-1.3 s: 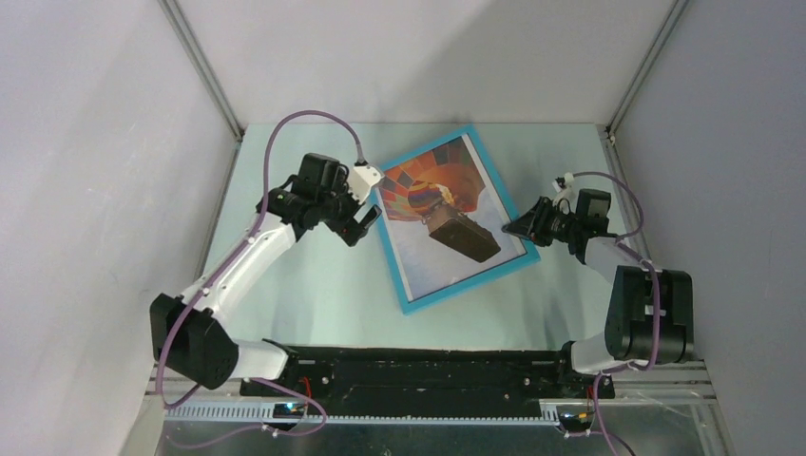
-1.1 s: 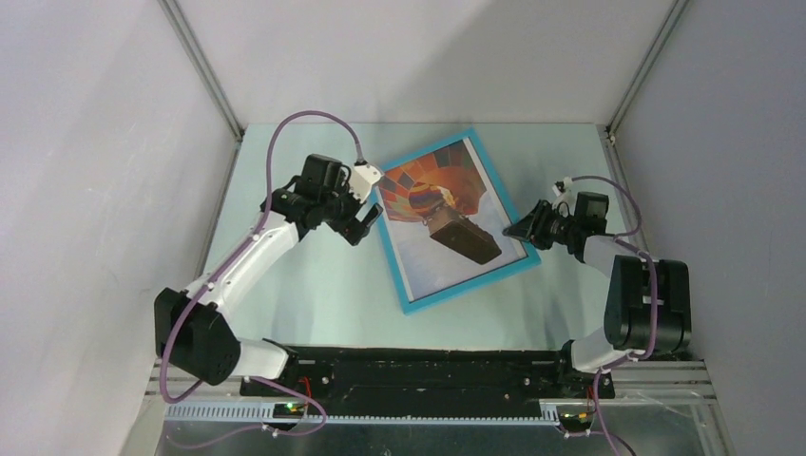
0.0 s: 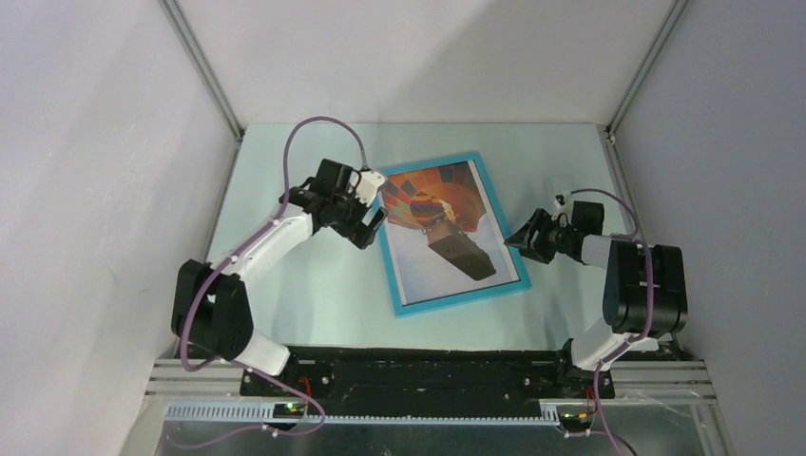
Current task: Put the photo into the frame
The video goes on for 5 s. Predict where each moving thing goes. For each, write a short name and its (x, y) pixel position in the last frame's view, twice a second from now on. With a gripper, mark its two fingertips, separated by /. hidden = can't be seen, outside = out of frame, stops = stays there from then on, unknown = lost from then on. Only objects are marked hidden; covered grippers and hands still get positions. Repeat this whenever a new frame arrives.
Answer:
blue picture frame with hot-air balloon photo: (443, 231) (443, 231) (443, 231) (436, 230) (427, 232) stops
robot's left gripper: (346, 219)/(372, 240) (351, 229)/(378, 243) (360, 227)/(386, 230) (369, 227)/(394, 228) (363, 223)/(389, 225) (356, 220)/(384, 224) (327, 201)/(358, 205) (270, 187)/(305, 183) (248, 188)/(289, 186) (247, 209)/(289, 209) (258, 219)/(297, 218)
robot's right gripper: (505, 241)/(517, 251) (503, 235)/(519, 242) (508, 237)/(525, 241) (491, 251)/(507, 252) (481, 261)/(495, 261) (479, 260)/(494, 261) (519, 228)/(543, 232) (538, 209)/(568, 210) (554, 199)/(590, 198) (563, 209)/(603, 207) (569, 219)/(610, 220)

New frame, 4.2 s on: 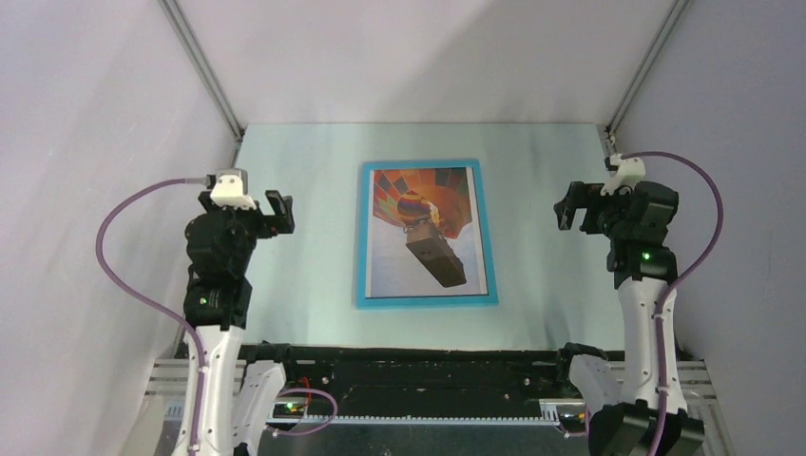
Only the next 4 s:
robot's left gripper: (247, 197)/(289, 196) (251, 215)/(292, 214) (258, 223)/(297, 222) (247, 220)/(288, 216) (241, 219)/(282, 214) stops
robot's right gripper: (557, 205)/(595, 204) (564, 217)/(605, 215) (574, 215)/(616, 218) (585, 213)/(628, 220) (593, 212)/(636, 222) (587, 213)/(631, 220) stops

